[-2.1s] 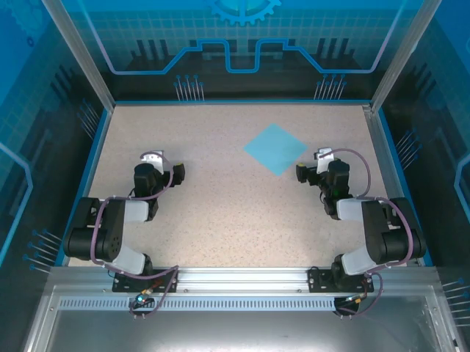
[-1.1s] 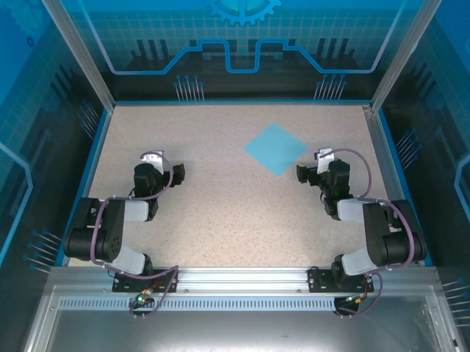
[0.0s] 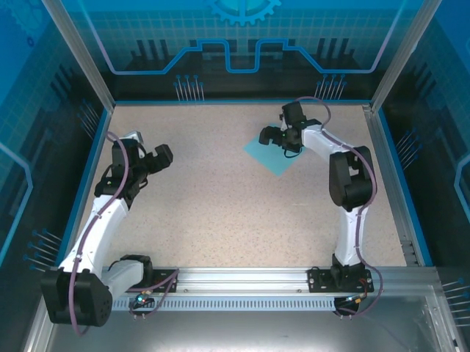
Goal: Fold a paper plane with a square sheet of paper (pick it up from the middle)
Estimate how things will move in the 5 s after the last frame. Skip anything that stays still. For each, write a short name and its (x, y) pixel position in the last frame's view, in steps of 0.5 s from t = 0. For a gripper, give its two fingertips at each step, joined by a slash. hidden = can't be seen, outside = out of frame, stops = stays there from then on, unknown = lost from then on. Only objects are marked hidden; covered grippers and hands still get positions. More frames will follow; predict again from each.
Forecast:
light blue square sheet of paper: (275, 149) (278, 157) (273, 183) (269, 198) (268, 203) (267, 206) (267, 206) (267, 206) (267, 206) (268, 205) (257, 202)
robot's left gripper: (141, 161)/(165, 151) (143, 163)/(167, 153) (145, 165)/(168, 154) (146, 165)/(169, 154) (146, 165)/(169, 154) (146, 167)/(169, 155) (146, 169)/(169, 158) (146, 170)/(169, 158) (147, 170)/(170, 159) (147, 171)/(170, 159) (163, 175)/(181, 162)
robot's right gripper: (263, 141)/(285, 147) (265, 150)/(285, 158) (256, 189)/(278, 200) (257, 175)/(281, 179) (268, 191)/(292, 195) (263, 205)/(288, 210) (255, 195)/(281, 194) (253, 205)/(277, 201) (253, 206)/(276, 203) (256, 205)/(276, 203) (249, 200)/(255, 201)

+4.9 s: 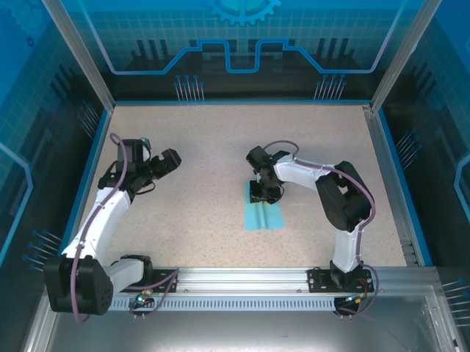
light blue square sheet of paper: (263, 205) (231, 194) (247, 199) (249, 200) stops
robot's left gripper: (155, 171)/(176, 159) (189, 187)/(203, 175) (201, 193)/(215, 183) (216, 197)/(225, 190) (228, 195)/(235, 191) (228, 195)/(233, 192) (221, 193)/(226, 190) (220, 193)/(225, 190) (227, 196)/(230, 193) (238, 194)/(239, 193) (240, 196)/(240, 196)
robot's right gripper: (255, 202)/(262, 203) (230, 189)/(233, 191) (243, 197)/(253, 198) (250, 197)/(261, 198) (250, 198)/(262, 199) (250, 198)/(262, 200) stops

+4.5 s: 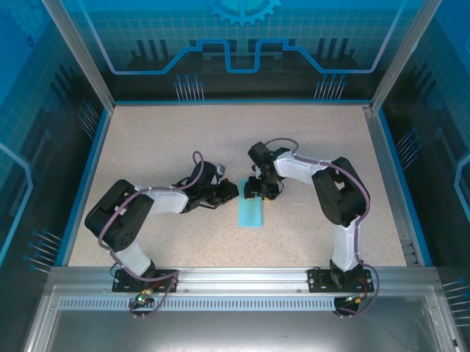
robot's right gripper: (250, 201)/(263, 202) (250, 202)/(263, 202) (250, 202)/(263, 202) (250, 202)/(263, 202) (250, 202)/(263, 202) (250, 198)/(264, 199) (250, 193)/(256, 194) (249, 199)/(253, 200) (253, 201)/(257, 201) (264, 199)/(268, 200) (251, 192)/(252, 192)

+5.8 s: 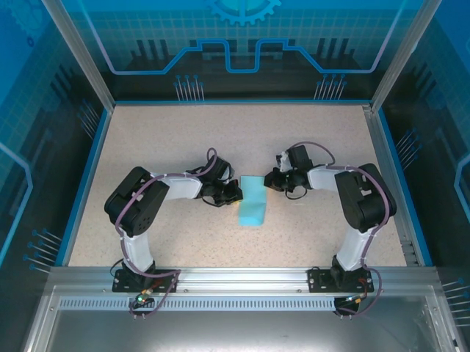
robot's right gripper: (264, 184)/(265, 184) (254, 184)/(255, 184) (266, 174)/(267, 175) (261, 200)/(262, 201) (259, 209)/(260, 209) (257, 211)/(258, 212) (256, 217)/(257, 218) (257, 221)/(258, 222) (260, 224)/(261, 224) (260, 209)/(261, 209) (254, 221)/(256, 221)

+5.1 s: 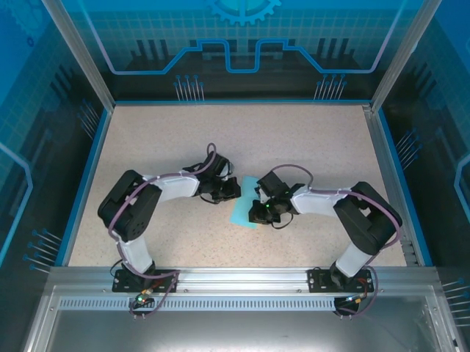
robot's left gripper: (238, 196)/(239, 195) (223, 197)/(223, 197) (239, 209)/(239, 209) (249, 212)/(249, 212) (247, 214)/(247, 214) (246, 215)/(246, 215) (246, 215)/(246, 215) (246, 215)/(246, 215) (245, 215)/(245, 215) (255, 201)/(255, 201) (252, 208)/(252, 208)
robot's right gripper: (251, 220)/(252, 221) (236, 208)/(237, 209) (247, 199)/(247, 199) (249, 203)/(249, 203) (249, 204)/(249, 204) (253, 198)/(253, 198) (262, 182)/(262, 182) (256, 182)/(256, 182) (253, 195)/(253, 195) stops

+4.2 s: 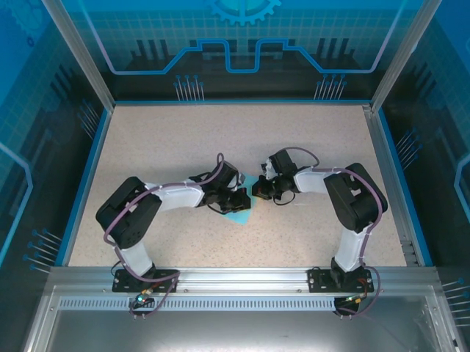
robot's left gripper: (249, 208)/(250, 208) (254, 204)/(254, 204) (251, 209)/(251, 209) (247, 219)/(247, 219) (240, 228)/(241, 228) (210, 197)/(222, 192) (193, 201)/(214, 191) (200, 211)/(219, 200) (212, 219)/(227, 209) (218, 224)/(234, 214) (222, 224)/(238, 215)
robot's right gripper: (252, 195)/(252, 195) (252, 195)/(252, 195) (251, 194)/(251, 194) (251, 194)/(251, 194) (252, 193)/(252, 193) (249, 179)/(256, 179) (248, 185)/(257, 186) (233, 189)/(242, 188) (235, 184)/(243, 185) stops

